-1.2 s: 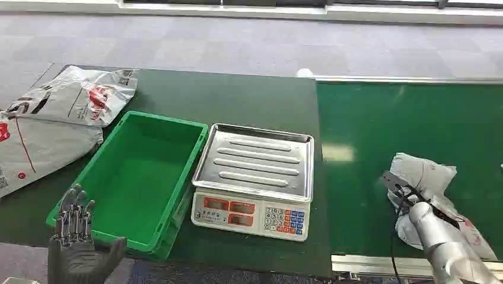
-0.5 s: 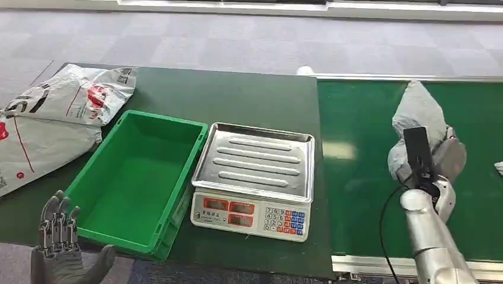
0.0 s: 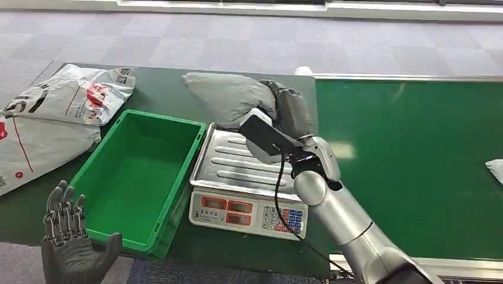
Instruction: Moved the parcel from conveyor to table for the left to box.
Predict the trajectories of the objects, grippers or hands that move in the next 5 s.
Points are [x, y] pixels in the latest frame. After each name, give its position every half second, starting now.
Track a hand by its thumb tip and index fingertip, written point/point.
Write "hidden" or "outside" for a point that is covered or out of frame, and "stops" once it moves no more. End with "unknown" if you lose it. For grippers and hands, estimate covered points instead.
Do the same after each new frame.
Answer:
grey plastic parcel with red print: [240, 108] [236, 131] [233, 153] [235, 169] [239, 183] [238, 183] [238, 183] [234, 193] [226, 211] [227, 213] [234, 207]
white plastic parcel with red print: [501, 176] [501, 180] [500, 184] [499, 187] [498, 191] [494, 194] [492, 196] [488, 198] [485, 199] [481, 201] [477, 202]
left robot hand: [117, 235]/[83, 197] [124, 231]/[86, 190] [131, 228]/[90, 184] [173, 218]/[149, 168] [222, 207]/[222, 150] [243, 184]/[237, 150] [237, 169]/[234, 149] [220, 159]/[221, 129] [224, 170]/[221, 131] [236, 186]/[234, 154] [236, 179]/[238, 149]
right robot hand: [250, 119]/[264, 83] [232, 128]/[246, 81] [214, 137]/[228, 78] [284, 149]/[336, 103] [376, 162]/[474, 136] [407, 163]/[502, 152] [415, 163]/[502, 158] [410, 160]/[501, 150] [401, 153]/[499, 132] [389, 150]/[490, 124] [387, 154]/[490, 127]

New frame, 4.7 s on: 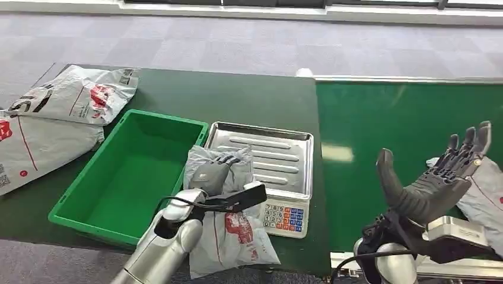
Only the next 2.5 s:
grey plastic parcel with red print: [227, 213] [239, 203] [194, 164] [148, 125] [136, 142] [132, 167]
white plastic parcel with red print: [480, 202] [475, 202] [470, 203] [465, 203] [460, 204] [456, 205]
left robot hand: [238, 190]/[238, 159] [235, 171]/[238, 143] [176, 139]/[161, 112] [118, 108]/[84, 81] [95, 122]/[54, 89] [85, 143]/[39, 104]
right robot hand: [385, 151]/[486, 123] [389, 157]/[493, 130] [394, 164]/[493, 141] [399, 170]/[493, 151] [392, 181]/[482, 157] [384, 191]/[472, 162]

